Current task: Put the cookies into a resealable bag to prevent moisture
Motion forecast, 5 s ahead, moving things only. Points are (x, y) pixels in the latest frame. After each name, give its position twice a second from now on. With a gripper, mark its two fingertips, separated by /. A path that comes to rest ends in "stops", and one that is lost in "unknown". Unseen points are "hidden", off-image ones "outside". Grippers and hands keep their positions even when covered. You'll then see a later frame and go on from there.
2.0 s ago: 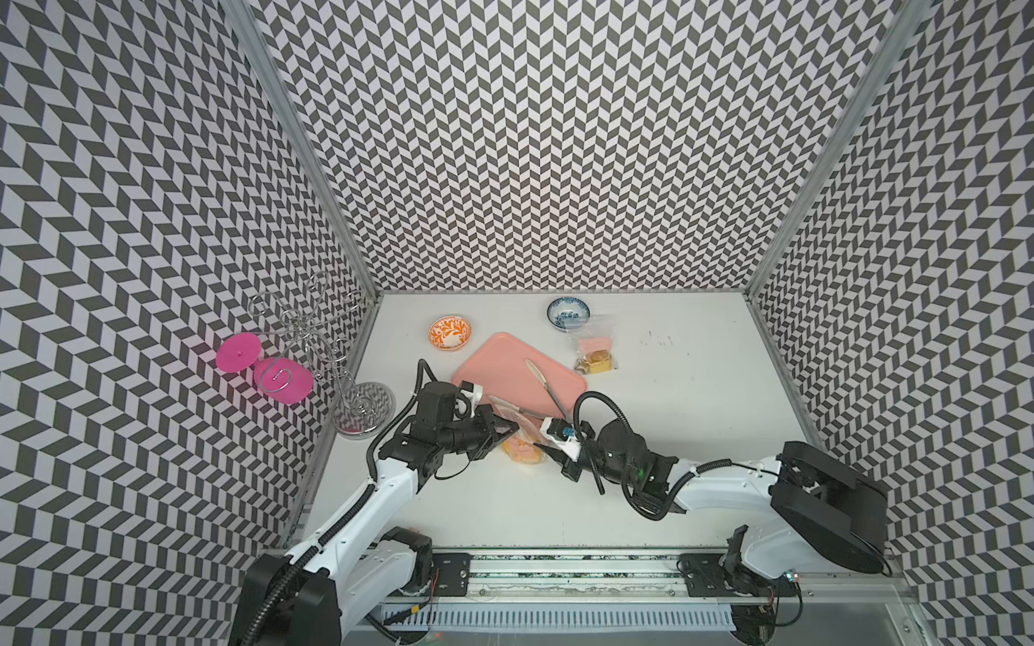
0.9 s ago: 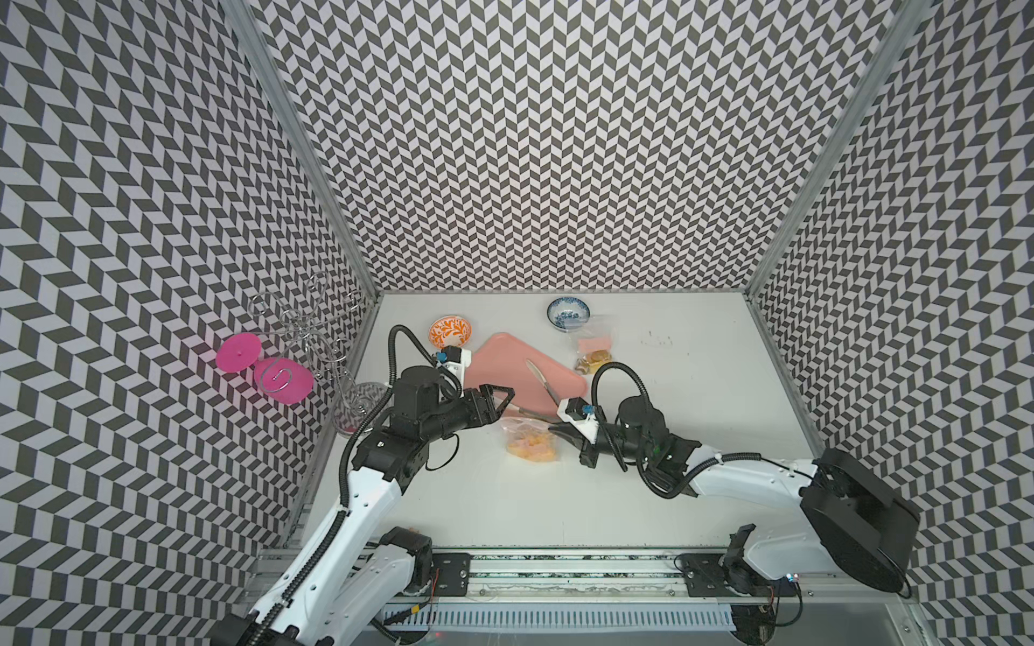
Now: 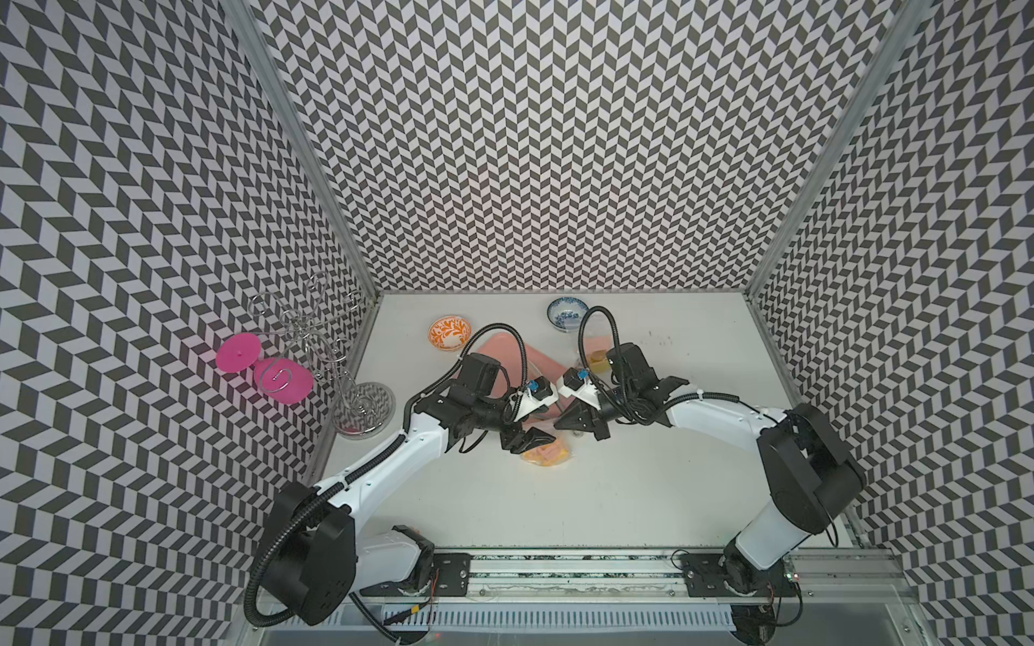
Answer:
left gripper: (556, 438)/(541, 444) (558, 427)/(549, 431) (562, 428)/(557, 431) (562, 426)/(559, 430) (560, 426)/(556, 430) (555, 425)/(552, 428) (540, 422)/(537, 425) (535, 420)/(532, 423) (536, 420)/(533, 423) (539, 423)/(536, 426) (540, 414)/(536, 417)
right gripper: (554, 425)/(557, 422) (558, 426)/(561, 423) (562, 423)/(565, 420) (562, 423)/(565, 420) (565, 426)/(568, 423) (567, 422)/(570, 419) (577, 419)/(581, 416) (582, 418)/(585, 415) stops

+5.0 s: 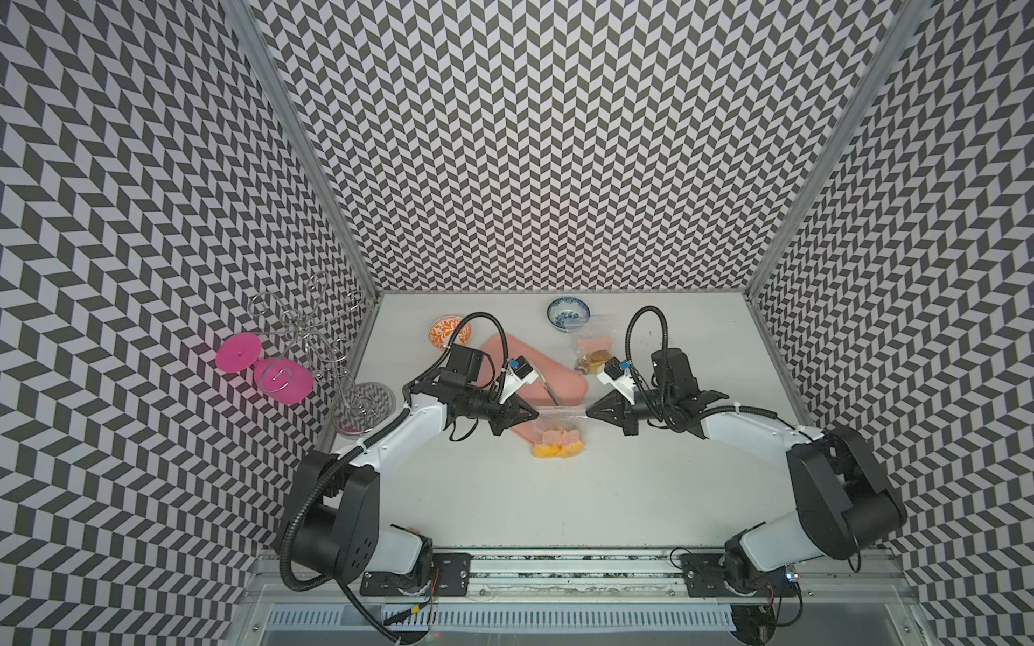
right gripper: (586, 413)/(590, 410) (564, 436)/(574, 426) (541, 428)/(551, 413) (534, 425)/(541, 415) (534, 423)/(538, 420) (535, 423)/(539, 420) (544, 417)/(549, 413) (551, 414)/(556, 411) (565, 414)/(569, 410) (574, 413)/(577, 410) (574, 417)/(577, 413)

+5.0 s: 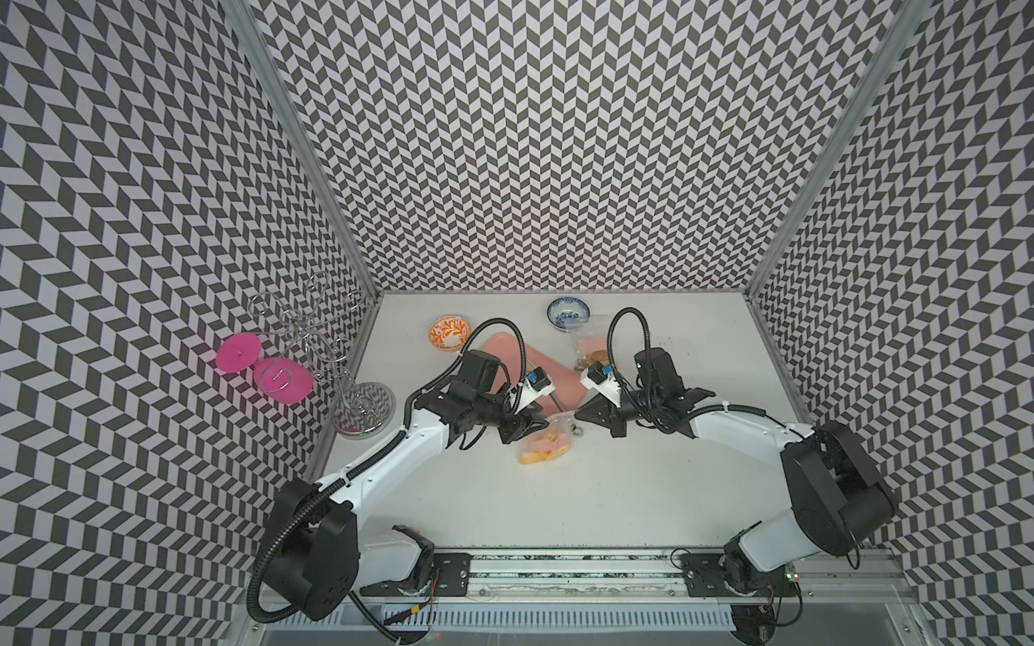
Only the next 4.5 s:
clear resealable bag with orange and pink cookies: (546, 439) (546, 439) (548, 438) (550, 434) (577, 419) (606, 394) (613, 373) (614, 365) stops
left gripper: (549, 422)/(541, 428) (545, 415)/(540, 418) (538, 413)/(535, 416) (531, 412)/(528, 416) (556, 404)/(553, 408) (587, 378)/(584, 381) (599, 361)/(595, 365) (584, 355)/(577, 365) (505, 354)/(497, 381) (458, 368)/(458, 400)
right gripper: (574, 417)/(577, 413) (574, 417)/(577, 413) (576, 416)/(579, 413) (581, 412)/(584, 409) (605, 396)/(608, 393) (633, 366)/(637, 363) (643, 355)/(647, 352) (652, 360)/(657, 353) (682, 390)/(684, 364) (688, 397)/(691, 367)

